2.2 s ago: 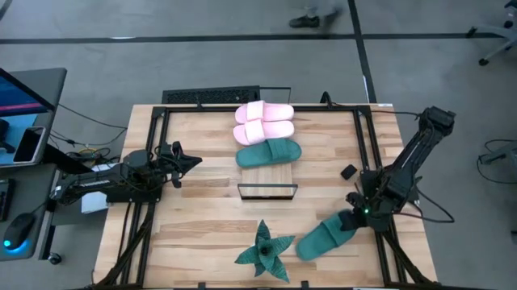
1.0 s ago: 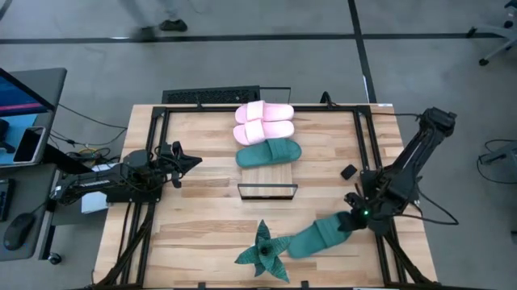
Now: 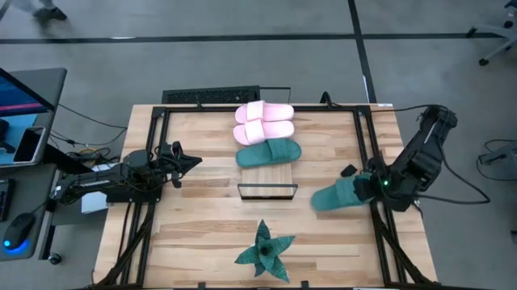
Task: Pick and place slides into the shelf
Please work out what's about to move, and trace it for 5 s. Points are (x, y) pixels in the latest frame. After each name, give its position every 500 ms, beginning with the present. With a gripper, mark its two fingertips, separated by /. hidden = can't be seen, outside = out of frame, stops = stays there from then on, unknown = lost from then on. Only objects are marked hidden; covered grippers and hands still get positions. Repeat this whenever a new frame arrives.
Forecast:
green slide sandal: (345, 193) (345, 174) (345, 155) (341, 146) (331, 153) (327, 156) (326, 155) (315, 155) (300, 151) (281, 156) (276, 162)
robot's right gripper: (355, 192)/(355, 192) (356, 172)/(356, 172) (356, 152)/(356, 152) (356, 141)/(356, 141) (347, 152)/(347, 152) (346, 157)/(346, 157) (346, 155)/(346, 155) (334, 158)/(334, 158) (317, 150)/(317, 150) (298, 152)/(298, 152) (294, 158)/(294, 158)

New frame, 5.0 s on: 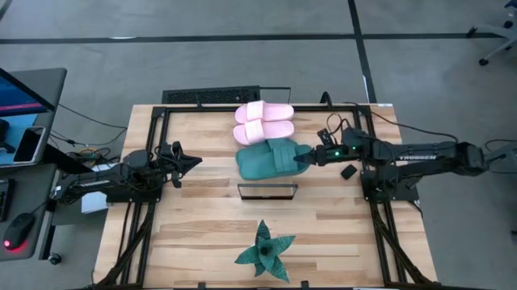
green slide sandal: (276, 162) (277, 167) (273, 170) (268, 174) stops
robot's right gripper: (294, 158)/(294, 158) (295, 164)/(295, 164) (284, 171)/(284, 171) (282, 172)/(282, 172) (284, 172)/(284, 172) (284, 171)/(284, 171) (283, 172)/(284, 172) (282, 171)/(283, 171) (283, 172)/(284, 173) (283, 171)/(286, 172) (300, 156)/(302, 156)

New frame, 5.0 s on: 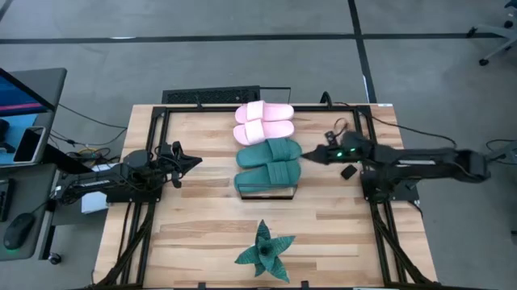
robot's right gripper: (300, 156)/(302, 156) (326, 146)/(324, 143) (351, 179)/(345, 175) (342, 183)/(340, 178) (325, 173)/(325, 169) (324, 174)/(323, 169) (323, 174)/(323, 169) (323, 168)/(324, 163) stops

